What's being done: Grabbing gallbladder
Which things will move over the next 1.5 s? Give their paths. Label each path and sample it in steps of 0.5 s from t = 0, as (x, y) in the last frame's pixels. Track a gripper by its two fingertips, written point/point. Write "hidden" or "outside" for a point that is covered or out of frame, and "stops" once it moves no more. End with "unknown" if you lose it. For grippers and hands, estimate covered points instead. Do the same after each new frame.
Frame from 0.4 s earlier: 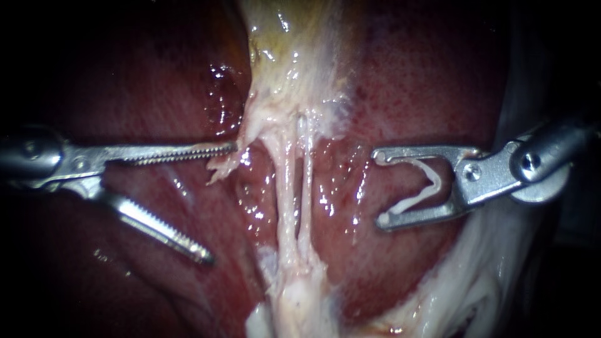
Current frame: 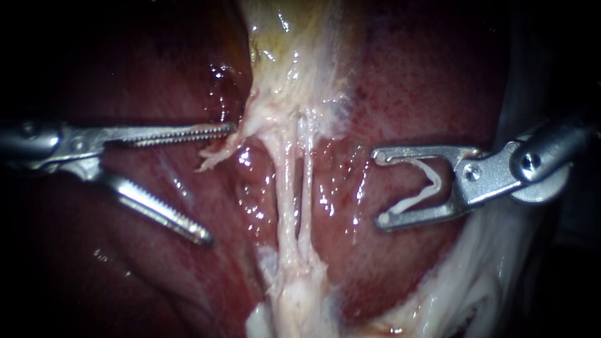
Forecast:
left gripper: (234, 127)/(210, 240) (247, 84)/(230, 182) (255, 113)/(254, 122) (225, 84)/(223, 93)

